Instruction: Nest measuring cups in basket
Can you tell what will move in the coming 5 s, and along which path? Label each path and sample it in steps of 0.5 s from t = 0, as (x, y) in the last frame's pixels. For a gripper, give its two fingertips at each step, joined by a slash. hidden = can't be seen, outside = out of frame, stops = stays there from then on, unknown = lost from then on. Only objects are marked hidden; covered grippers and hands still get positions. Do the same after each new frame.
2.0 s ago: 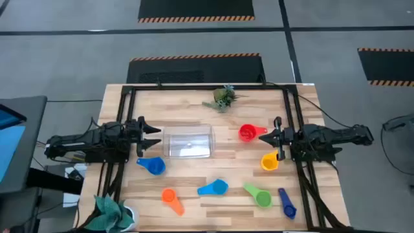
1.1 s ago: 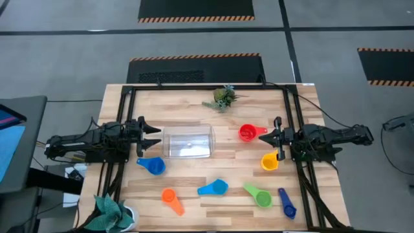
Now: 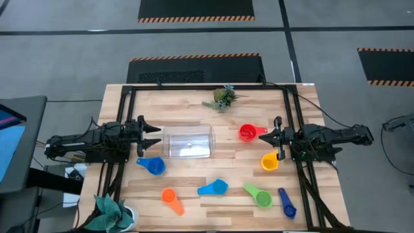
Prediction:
robot's left gripper: (161, 130)/(161, 140) (160, 124)/(161, 133) (159, 122)/(160, 132) (160, 125)/(160, 134) (159, 122)/(160, 130) (154, 114)/(156, 124) (155, 115)/(157, 125) (156, 120)/(156, 130) (154, 115)/(155, 125) (154, 108)/(157, 118) (179, 108)/(181, 119)
robot's right gripper: (259, 137)/(259, 136) (258, 141)/(257, 140) (257, 140)/(257, 139) (257, 139)/(257, 138) (259, 137)/(259, 136) (266, 131)/(266, 129) (266, 131)/(266, 129) (268, 130)/(268, 128) (269, 131)/(269, 130) (265, 118)/(266, 116) (252, 114)/(252, 112)

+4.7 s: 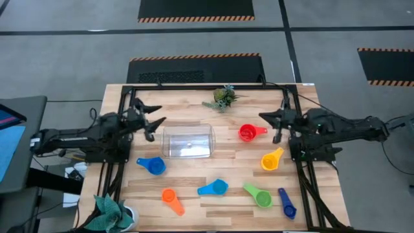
clear plastic basket: (188, 141) (188, 141) (188, 141) (188, 141) (188, 141) (188, 141) (191, 140) (193, 139) (193, 138) (193, 134) (192, 130)
robot's left gripper: (163, 107)/(167, 117) (184, 109)/(187, 120) (171, 123)/(171, 134) (155, 147)/(155, 150) (151, 159)/(151, 159) (152, 163)/(152, 163) (159, 168)/(159, 168) (167, 170)/(167, 170) (198, 163)/(198, 163) (195, 150)/(195, 150) (194, 145)/(194, 145)
robot's right gripper: (258, 115)/(258, 113) (246, 118)/(246, 117) (238, 133)/(238, 132) (241, 135)/(241, 134) (242, 134)/(242, 133) (243, 134)/(243, 133) (245, 135)/(245, 134) (245, 135)/(245, 134) (244, 135)/(244, 134) (245, 135)/(245, 134) (247, 139)/(247, 138)

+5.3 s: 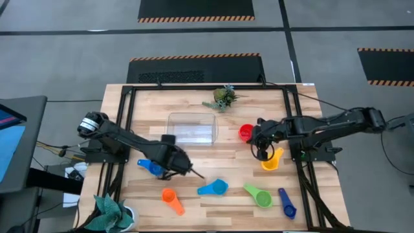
large blue measuring cup: (153, 166) hidden hidden (182, 167) hidden hidden (233, 165) (236, 164) stops
robot's left gripper: (169, 157)/(169, 157) (155, 165)/(155, 165) (168, 167)/(168, 167) (208, 153)/(208, 153) (188, 161)/(188, 161) (208, 166)/(208, 166) (220, 152)/(220, 152) (178, 161)/(178, 161) (154, 190)/(154, 190) (164, 201)/(164, 201) (169, 195)/(169, 195)
robot's right gripper: (246, 143)/(246, 142) (246, 151)/(246, 150) (246, 151)/(246, 150) (246, 151)/(246, 150) (247, 154)/(247, 153) (247, 157)/(247, 156) stops

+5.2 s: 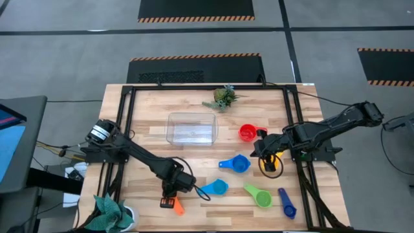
orange measuring cup: (173, 201) (184, 189) (199, 167) (202, 162) stops
robot's left gripper: (171, 196)/(171, 196) (184, 180)/(184, 180) (198, 162)/(198, 162) (193, 147)/(193, 147) (180, 132)/(180, 132) (181, 127)/(181, 127) (175, 133)/(175, 133) (167, 137)/(167, 137) (169, 133)/(169, 133) (164, 158)/(164, 158) (168, 180)/(168, 180)
robot's right gripper: (250, 157)/(250, 156) (250, 157)/(250, 156) (250, 157)/(250, 156) (250, 157)/(250, 156) (250, 157)/(250, 156) (250, 157)/(249, 156) (249, 157)/(249, 156) (249, 157)/(249, 156) (249, 157)/(249, 156) (245, 151)/(245, 150) (240, 127)/(241, 125)

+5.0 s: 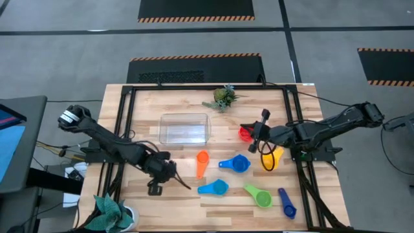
robot's left gripper: (168, 180)/(168, 180) (182, 168)/(182, 168) (182, 168)/(182, 168) (182, 165)/(182, 165) stops
robot's right gripper: (240, 127)/(241, 125) (241, 149)/(242, 148) (240, 155)/(240, 154) (237, 158)/(237, 156) (242, 161)/(242, 157) (239, 160)/(238, 150) (239, 159)/(238, 152) (239, 154)/(239, 154) (239, 157)/(238, 151) (242, 156)/(241, 150) (242, 156)/(244, 150)

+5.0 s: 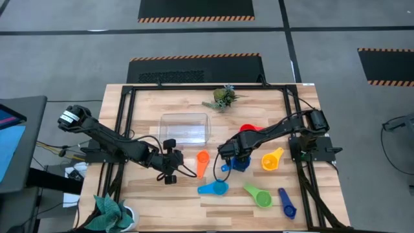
large blue measuring cup: (237, 164) (236, 164) (237, 161) (239, 150) (244, 140) (250, 130) (254, 135) (253, 133) (252, 135) stops
robot's right gripper: (242, 156)/(244, 150) (242, 155)/(243, 152) (242, 153)/(242, 153) (244, 137)/(244, 137) (250, 122)/(250, 122) (255, 119)/(255, 119) (252, 124)/(252, 124) (249, 122)/(249, 122) (248, 124)/(247, 122) stops

